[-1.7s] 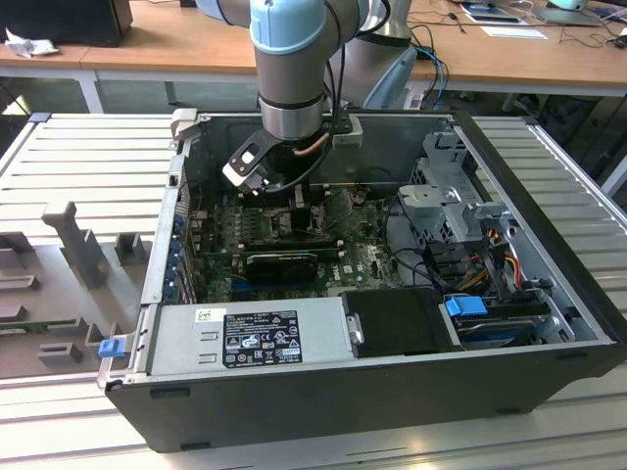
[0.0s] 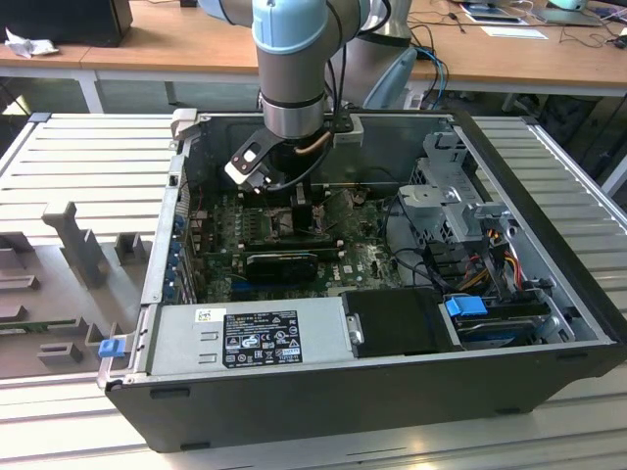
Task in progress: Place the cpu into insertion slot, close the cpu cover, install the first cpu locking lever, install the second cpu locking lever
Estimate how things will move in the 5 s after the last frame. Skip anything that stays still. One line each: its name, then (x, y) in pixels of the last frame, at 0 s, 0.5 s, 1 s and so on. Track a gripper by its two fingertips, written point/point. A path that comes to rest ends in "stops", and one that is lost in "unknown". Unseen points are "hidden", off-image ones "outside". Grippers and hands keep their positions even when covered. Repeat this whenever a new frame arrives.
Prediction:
gripper: (301, 235)/(298, 210) (301, 234)/(298, 209) (301, 233)/(298, 208) (301, 230)/(298, 206) (300, 223)/(300, 218) (300, 219)/(300, 219) (300, 218)/(300, 218) (302, 218)/(302, 217) (303, 214)/(303, 213) (303, 209)/(303, 209) (305, 208)/(305, 208)

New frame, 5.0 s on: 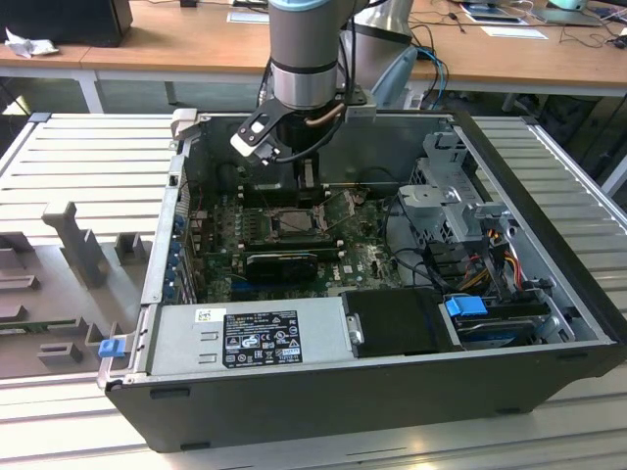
gripper: (305, 208)/(305, 208) (306, 207)/(306, 207) (307, 206)/(307, 206) (308, 205)/(308, 204) (308, 204)/(308, 204) (308, 203)/(308, 203) (309, 202)/(309, 202) (311, 201)/(311, 200) (316, 200)/(316, 200) (320, 199)/(320, 199) (321, 198)/(321, 198)

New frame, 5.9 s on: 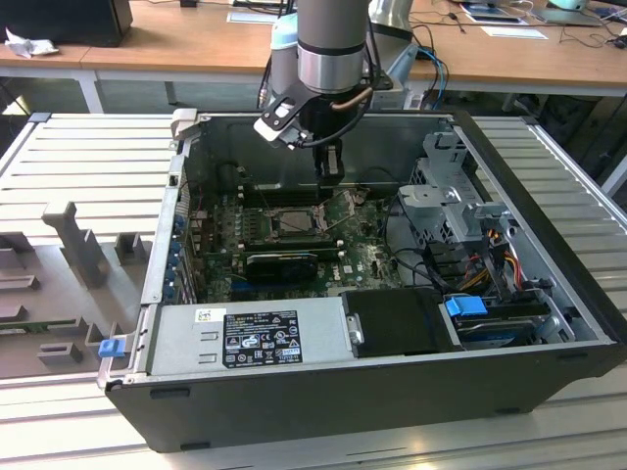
gripper: (325, 198)/(325, 198) (327, 198)/(327, 198) (330, 198)/(330, 198) (331, 198)/(331, 198) (333, 198)/(333, 198) (334, 198)/(334, 198) (335, 198)/(335, 198) (336, 198)/(336, 198) (340, 198)/(340, 197) (345, 198)/(345, 197) (353, 197)/(353, 197)

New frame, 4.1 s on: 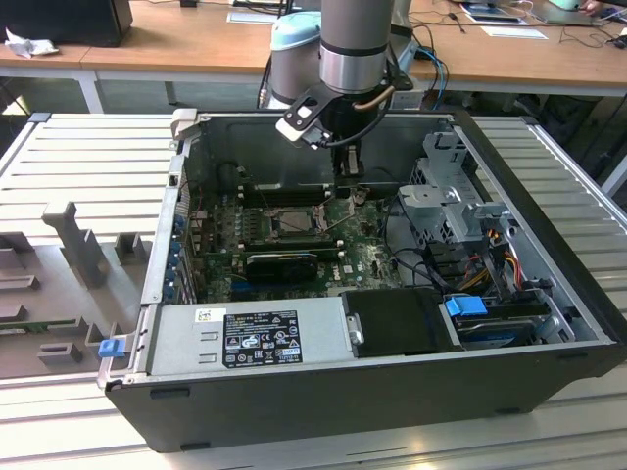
metal cpu cover: (337, 210) (337, 210) (337, 210) (337, 210) (337, 210) (336, 209) (334, 208) (331, 207) (328, 207) (326, 206) (322, 206)
gripper: (341, 198)/(341, 197) (346, 198)/(346, 197) (354, 197)/(354, 197) (359, 197)/(359, 197) (366, 200)/(366, 200) (360, 205)/(360, 204) (356, 204)/(356, 204) (354, 205)/(354, 204) (351, 205)/(351, 204) (347, 205)/(347, 204) (340, 205)/(340, 205)

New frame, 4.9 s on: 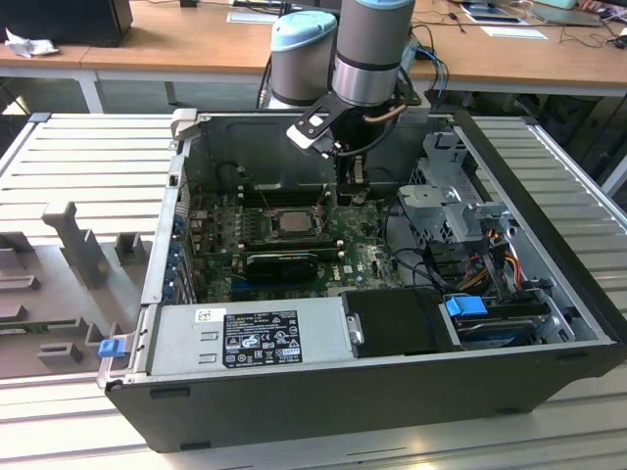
metal cpu cover: (323, 206) (317, 209) (311, 212) (305, 216) (299, 219) stops
gripper: (342, 205)/(341, 205) (326, 205)/(326, 205) (317, 207)/(317, 207) (310, 213)/(310, 212) (301, 213)/(300, 213) (299, 213)/(299, 213) (298, 211)/(298, 210) (299, 206)/(299, 206) (299, 200)/(299, 200) (300, 189)/(300, 189) (300, 189)/(300, 189)

